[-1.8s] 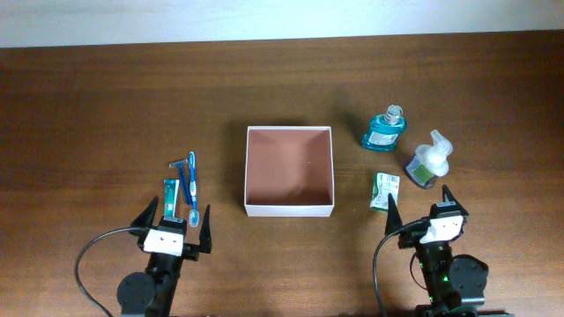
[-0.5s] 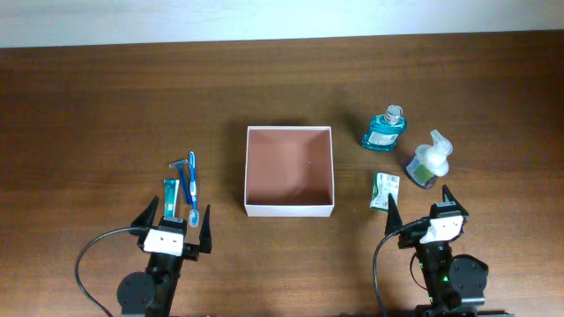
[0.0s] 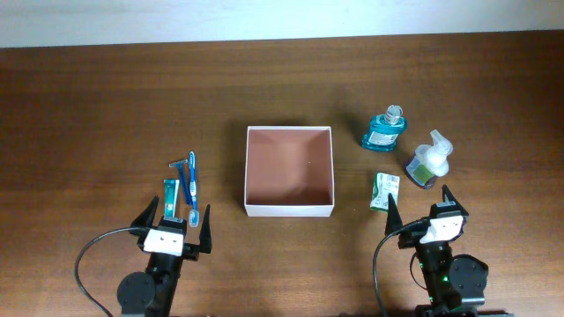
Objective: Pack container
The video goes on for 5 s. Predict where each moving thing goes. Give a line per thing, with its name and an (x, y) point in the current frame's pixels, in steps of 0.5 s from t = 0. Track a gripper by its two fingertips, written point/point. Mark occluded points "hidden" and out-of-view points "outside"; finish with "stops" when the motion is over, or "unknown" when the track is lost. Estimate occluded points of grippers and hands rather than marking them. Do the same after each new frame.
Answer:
robot's left gripper: (160, 197)/(207, 206) (160, 197)/(207, 206) (160, 197)/(207, 206) (160, 197)/(207, 206) (160, 197)/(207, 206) (158, 197)/(206, 206) (149, 166)/(196, 170) (185, 179)/(203, 180) (178, 164)/(210, 167) (181, 163)/(210, 165) (190, 171)/(209, 173)

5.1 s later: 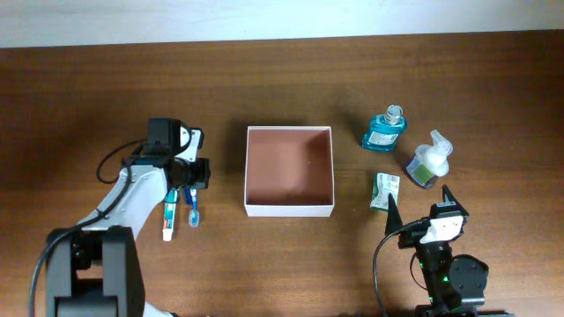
blue and white toothbrush: (193, 189) (193, 189) (193, 189) (194, 189) (195, 189) (195, 190) (196, 191) (189, 161) (234, 132) (259, 142) (271, 156)
robot's left gripper: (192, 173)/(209, 174) (187, 177)/(205, 176) (188, 176)/(205, 175) (190, 176)/(206, 175) (195, 176)/(202, 175) (195, 180)/(201, 180) (197, 183)/(199, 183) (191, 156)/(193, 156) (229, 116)/(231, 117) (276, 136)/(278, 136) (279, 144)/(280, 145)

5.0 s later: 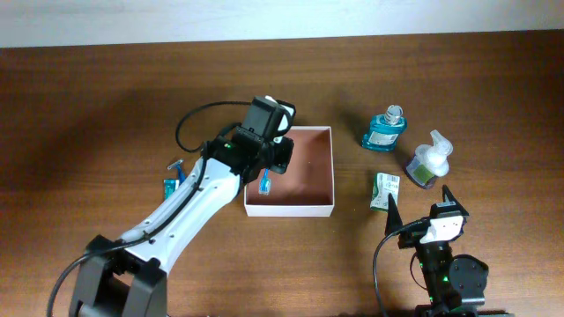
blue and white toothbrush: (271, 156) (269, 166) (271, 169) (272, 172) stops
robot's left gripper: (279, 144)/(280, 145) (276, 154)/(278, 154) (276, 158)/(278, 158) (267, 158)/(278, 163) (268, 141)/(281, 145) (182, 137)/(193, 135) (175, 158)/(185, 155) (179, 168)/(188, 165) (178, 176)/(192, 171) (183, 178)/(193, 174) (185, 176)/(196, 173)

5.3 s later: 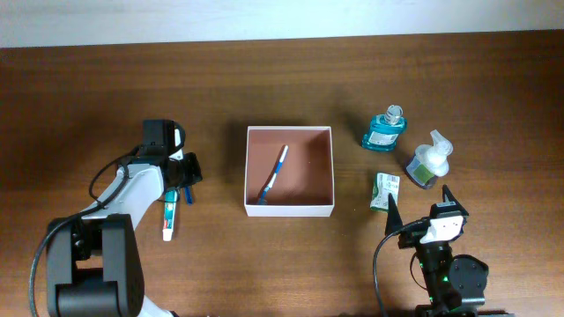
blue razor: (183, 180) (182, 180) (182, 180) (183, 180) (183, 176) (181, 148) (229, 141) (267, 158) (271, 166) (267, 171) (266, 174)
robot's left gripper: (187, 174)/(192, 173) (180, 179)/(192, 176) (179, 179)/(191, 176) (182, 178)/(189, 176) (185, 177)/(186, 177) (179, 143)/(181, 142) (231, 133)/(233, 133) (272, 147)/(274, 148) (272, 159)/(274, 159) (267, 162)/(269, 162) (261, 162)/(275, 162)

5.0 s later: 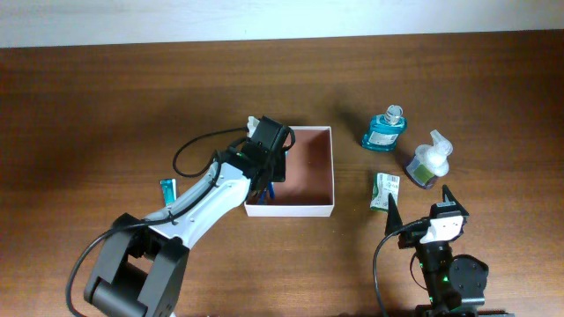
teal and white toothpaste tube: (171, 208) (171, 208) (171, 208) (171, 208) (171, 208) (171, 208) (172, 207) (175, 206) (175, 201) (180, 169) (228, 135)
robot's left gripper: (261, 162)/(275, 162) (259, 138)/(277, 141) (183, 143)/(206, 144) (176, 183)/(196, 181) (171, 209)/(193, 204) (169, 220)/(192, 214) (170, 218)/(187, 214) (175, 214)/(183, 212) (177, 212)/(180, 211) (177, 172)/(180, 171) (237, 135)/(240, 135)

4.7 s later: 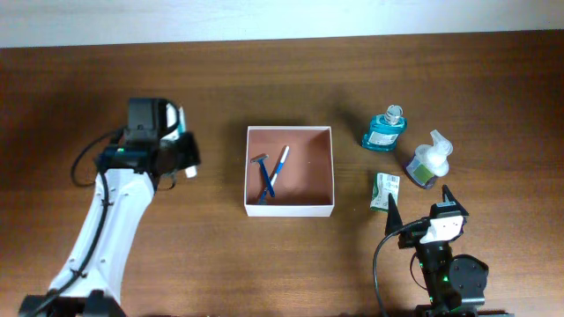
blue razor: (265, 173) (265, 173) (265, 173) (265, 173) (265, 173) (265, 173) hidden hidden (278, 166) stops
teal and white toothpaste tube: (185, 142) (257, 131) (279, 154) (270, 160) (268, 165) (268, 169) (262, 175) stops
robot's left gripper: (191, 147)/(194, 146) (256, 139)/(259, 139) (279, 160)/(282, 160) (265, 163)/(268, 163) (265, 168)/(268, 168) (265, 173)/(268, 174) (256, 175)/(276, 175) (271, 146)/(288, 147) (197, 142)/(216, 140) (134, 151)/(177, 137) (127, 151)/(171, 137)

